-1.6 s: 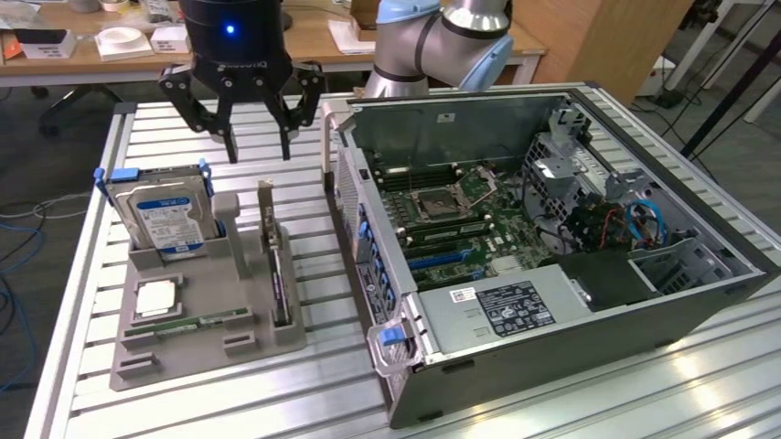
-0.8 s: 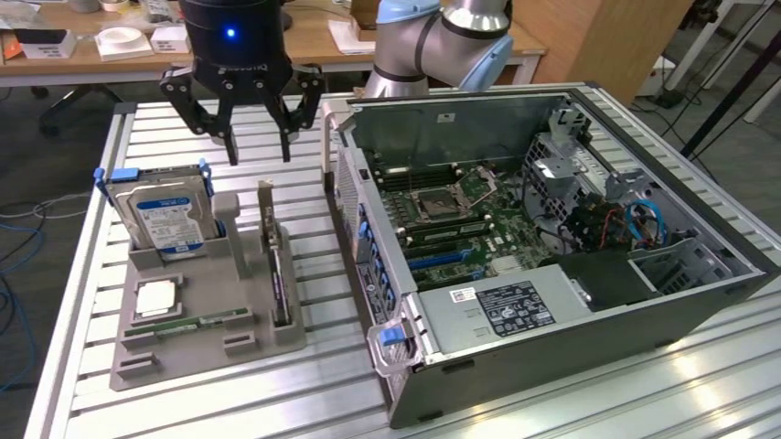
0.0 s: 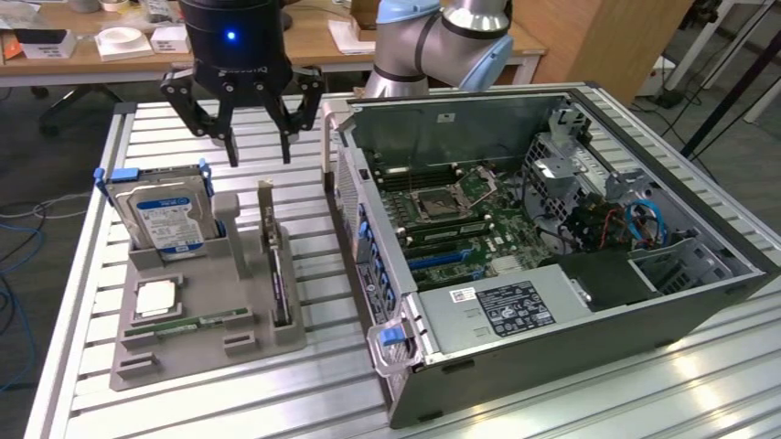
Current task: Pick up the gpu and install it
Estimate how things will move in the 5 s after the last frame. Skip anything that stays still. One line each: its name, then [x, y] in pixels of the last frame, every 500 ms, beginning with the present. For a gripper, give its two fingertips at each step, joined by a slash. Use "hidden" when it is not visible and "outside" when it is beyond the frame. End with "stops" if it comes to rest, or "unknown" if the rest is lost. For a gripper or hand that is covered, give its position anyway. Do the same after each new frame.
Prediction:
gripper: [285, 161]/[239, 164] [285, 162]/[239, 165] [286, 165]/[239, 168] [286, 168]/[240, 172] [286, 172]/[240, 175] [287, 175]/[241, 178] [287, 177]/[241, 180] [287, 180]/[241, 183] [288, 182]/[241, 186] stops

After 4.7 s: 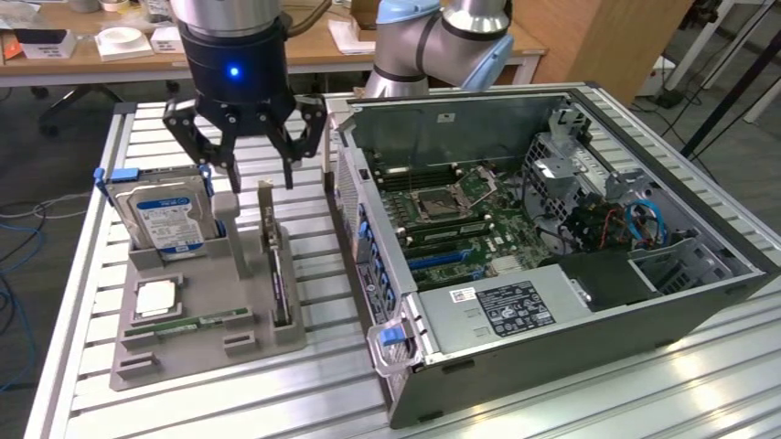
gripper: [288, 186]/[241, 190] [288, 189]/[241, 192] [288, 191]/[241, 195] [289, 193]/[241, 197] [289, 195]/[241, 199] [289, 198]/[241, 201] [288, 200]/[241, 204] [289, 203]/[242, 207] [289, 207]/[242, 211] [290, 212]/[242, 216] [291, 217]/[243, 221]

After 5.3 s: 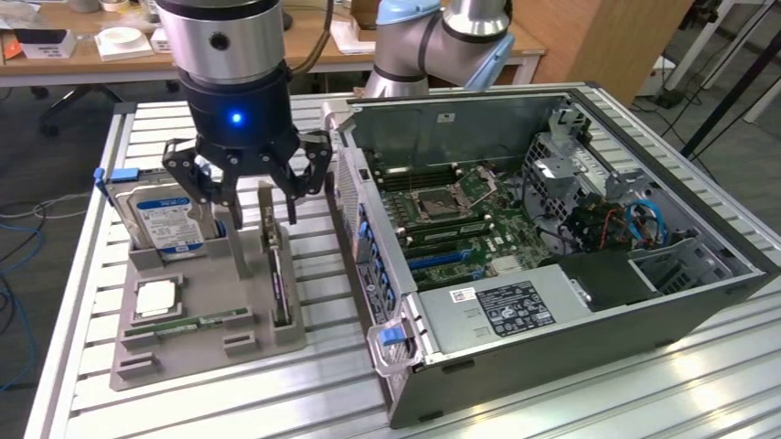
gripper: [291, 220]/[243, 225] [291, 225]/[243, 230] [292, 231]/[244, 236] [292, 236]/[245, 240] [292, 240]/[246, 245] [292, 243]/[247, 248] [292, 247]/[247, 251] [293, 249]/[248, 254] [293, 252]/[248, 257] stops

